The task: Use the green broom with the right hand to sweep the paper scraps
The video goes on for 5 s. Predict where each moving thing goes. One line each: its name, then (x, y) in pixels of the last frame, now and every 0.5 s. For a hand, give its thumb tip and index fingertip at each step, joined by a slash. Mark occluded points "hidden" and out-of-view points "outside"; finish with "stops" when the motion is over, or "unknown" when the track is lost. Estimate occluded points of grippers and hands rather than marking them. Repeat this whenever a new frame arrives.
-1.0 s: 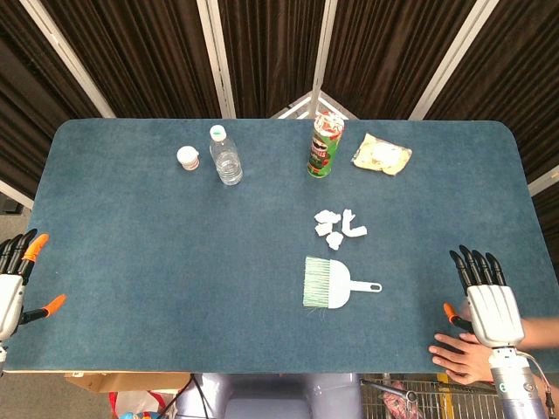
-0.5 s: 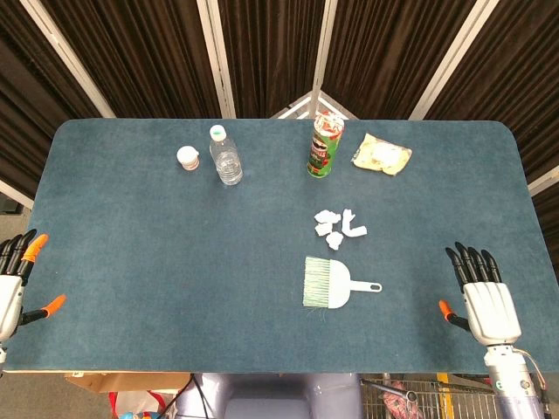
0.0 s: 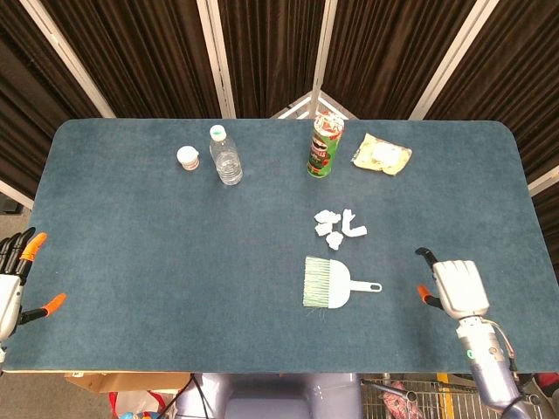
green hand broom: (335, 283) (335, 283) (335, 283) (335, 283) (335, 284) (335, 282) (334, 275) (336, 263) (332, 247) (339, 231) (379, 224)
crumpled white paper scrap: (328, 216) (328, 216) (328, 216) (328, 216) (328, 216) (328, 216) (328, 216) (328, 216) (328, 216) hidden (355, 207)
small white paper scrap: (324, 229) (324, 229) (324, 229) (324, 229) (324, 229) (324, 229) (324, 229) (324, 229) (324, 229) hidden (347, 220)
small white paper scrap: (335, 240) (335, 240) (335, 240) (335, 240) (335, 240) (335, 240) (335, 240) (335, 240) hidden hidden (361, 239)
left robot hand: (65, 295)/(45, 234) (66, 294)/(47, 233) (67, 295)/(50, 234) (69, 295)/(52, 234) (71, 295)/(54, 234) stops
right robot hand: (419, 286)/(417, 251) (383, 293)/(381, 274) (365, 294)/(365, 276) (360, 293)/(362, 277) (363, 294)/(365, 279) (364, 293)/(366, 278) (364, 282)/(365, 268) (366, 270)/(368, 255) (362, 253)/(364, 238) (366, 236)/(365, 223) (407, 230)/(405, 216)

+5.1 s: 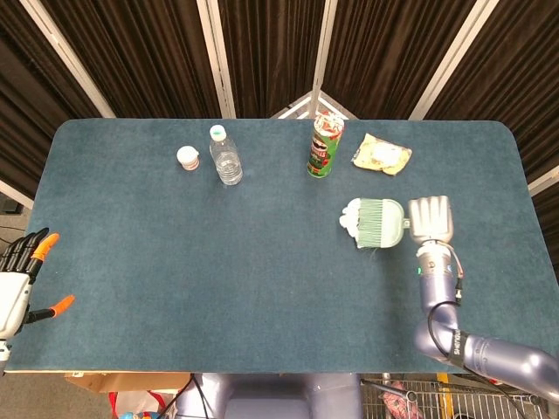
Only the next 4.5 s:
green hand broom: (386, 223) (385, 210) (352, 212) (353, 218) (403, 208) (409, 201) (384, 229) (346, 282) (340, 294) (340, 294)
crumpled white paper scrap: (355, 207) hidden hidden hidden (391, 191) hidden (404, 190) stops
small white paper scrap: (347, 220) (336, 190) (339, 185) stops
small white paper scrap: (361, 239) (367, 240) (368, 240) (368, 240) (394, 236) (415, 245) stops
long bent white paper scrap: (356, 226) (351, 225) hidden hidden (390, 220) hidden (410, 216) stops
left robot hand: (73, 296)/(58, 234) (78, 296)/(63, 234) (79, 296)/(65, 234) (77, 295)/(62, 232) (80, 297)/(66, 234) (83, 297)/(70, 234) (82, 298)/(69, 235) (85, 299)/(74, 237) (80, 298)/(68, 237) (73, 299)/(60, 237)
right robot hand: (414, 230)/(411, 216) (412, 215)/(409, 200) (373, 217)/(370, 202) (373, 221)/(369, 207) (421, 212)/(418, 198) (429, 206)/(426, 192) (417, 235)/(412, 220) (378, 286)/(376, 267) (380, 299)/(371, 264) (406, 299)/(395, 251)

